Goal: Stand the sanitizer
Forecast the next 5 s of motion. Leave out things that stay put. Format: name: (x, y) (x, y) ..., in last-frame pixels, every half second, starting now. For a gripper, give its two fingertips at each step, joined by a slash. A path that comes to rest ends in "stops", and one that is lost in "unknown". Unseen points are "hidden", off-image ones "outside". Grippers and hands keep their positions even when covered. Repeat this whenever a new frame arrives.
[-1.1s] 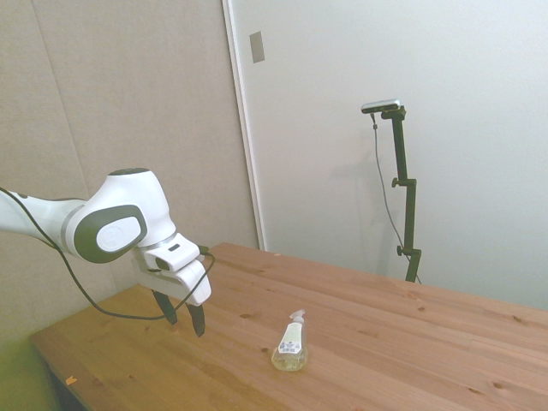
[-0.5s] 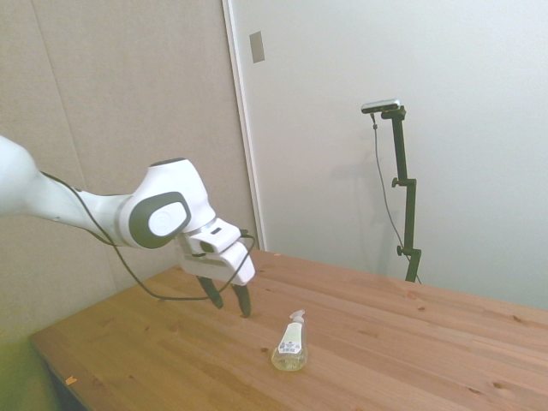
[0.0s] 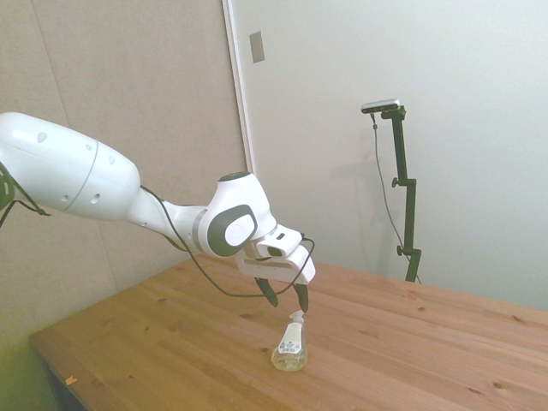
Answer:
clear sanitizer pump bottle: (291, 345) (291, 345) (292, 345) (293, 345) (294, 345) (291, 330) (290, 297) (298, 288) (299, 284) (292, 288) (291, 289)
gripper: (303, 308)/(277, 303) (316, 314)/(289, 308) (320, 321)/(293, 314) (321, 324)/(299, 317) (318, 324)/(310, 321) (324, 306)/(321, 304) (309, 265)/(307, 264) (314, 255)/(312, 254) (300, 257)/(298, 256) (296, 261)/(294, 259) (293, 269)/(284, 262)

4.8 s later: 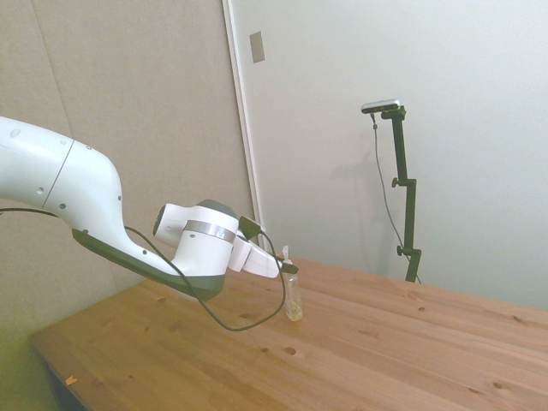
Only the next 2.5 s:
gripper: (293, 269)/(286, 264) (295, 270)/(283, 261) (295, 273)/(279, 262) (290, 282)/(274, 271) (259, 294)/(240, 285) (238, 309)/(215, 302)

